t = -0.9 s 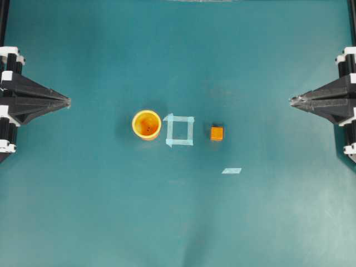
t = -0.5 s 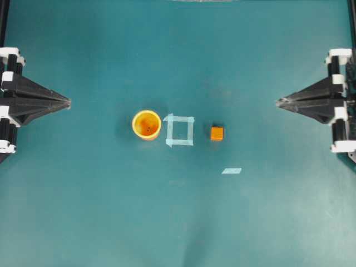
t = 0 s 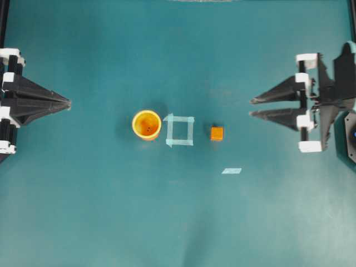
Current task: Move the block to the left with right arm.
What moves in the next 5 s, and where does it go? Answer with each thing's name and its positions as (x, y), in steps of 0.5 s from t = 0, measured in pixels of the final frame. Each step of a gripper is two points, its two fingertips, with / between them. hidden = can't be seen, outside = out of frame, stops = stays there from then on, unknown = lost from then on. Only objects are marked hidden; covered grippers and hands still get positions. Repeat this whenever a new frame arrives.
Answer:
orange block: (217, 133) (217, 133) (217, 133) (217, 133) (216, 133) (214, 133) (213, 132) (213, 132) (203, 121) (148, 107) (94, 98)
robot's left gripper: (75, 101)/(74, 107) (40, 96)/(40, 102) (8, 97)/(7, 103) (10, 97)/(9, 103) (10, 98)/(10, 104) (11, 98)/(10, 104) (12, 98)/(11, 104) (12, 99)/(12, 105) (12, 99)/(11, 105) (11, 99)/(10, 105) (8, 99)/(7, 104)
robot's right gripper: (256, 123)/(255, 93) (224, 135)/(223, 102) (218, 150)/(218, 117) (222, 156)/(221, 123) (219, 157)/(219, 125) (211, 151)/(211, 118) (207, 148)/(207, 115) (210, 145)/(210, 119) (202, 137)/(202, 111) (148, 122)/(149, 92) (87, 112)/(88, 80)

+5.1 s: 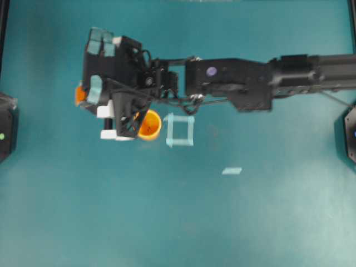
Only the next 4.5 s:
orange block: (83, 96) (58, 100) (45, 105) (43, 107) (42, 108) (42, 109) (42, 112) stops
robot's left gripper: (9, 99)/(8, 105) (7, 100)/(7, 106) outside stops
robot's right gripper: (79, 112)/(80, 80) (51, 117)/(53, 86) (38, 119)/(40, 90) (36, 122)/(38, 93) (36, 122)/(38, 93) (36, 123)/(38, 94) (36, 126)/(38, 97) stops

